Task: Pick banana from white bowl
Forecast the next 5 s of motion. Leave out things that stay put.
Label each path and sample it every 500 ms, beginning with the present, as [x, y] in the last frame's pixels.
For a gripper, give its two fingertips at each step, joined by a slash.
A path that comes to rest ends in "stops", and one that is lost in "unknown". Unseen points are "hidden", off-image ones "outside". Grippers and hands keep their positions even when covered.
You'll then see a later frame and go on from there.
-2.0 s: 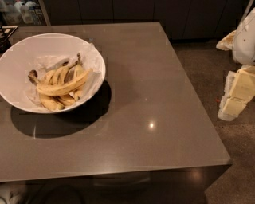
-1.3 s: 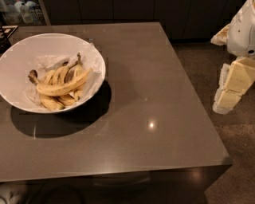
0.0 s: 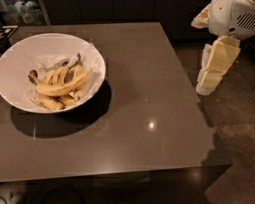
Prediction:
robot gripper: [203, 92]/[193, 24] [185, 87]/[177, 25] [174, 83]/[167, 25] [154, 76]/[149, 19] [134, 69]/[131, 12] [119, 67]/[118, 9] [113, 71]/[112, 13] [102, 76]/[99, 18] [91, 79]/[88, 23] [81, 83]/[79, 29] [74, 88]/[72, 38]

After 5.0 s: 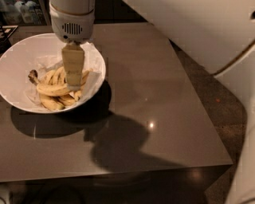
yellow banana with dark stem: [61, 86] [61, 86] [61, 86] [61, 86] [61, 86] [61, 86] [61, 86] [63, 84] [68, 80] [69, 68] [72, 63]
robot gripper: [74, 88]/[72, 38] [69, 93]/[66, 49] [67, 95]/[64, 57] [65, 96]/[63, 64] [63, 97]/[61, 71] [65, 97]/[64, 79] [67, 95]/[66, 82] [68, 93]/[67, 81] [71, 88]/[70, 76] [72, 78]/[73, 66] [77, 76]/[79, 63]

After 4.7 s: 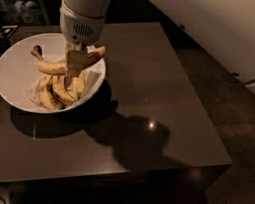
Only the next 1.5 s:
yellow banana with dark stem: [69, 65] [74, 62] [82, 67] [88, 71]
robot gripper: [73, 76]/[74, 63] [79, 76]/[81, 63] [89, 82]/[91, 67] [96, 87]/[99, 72]

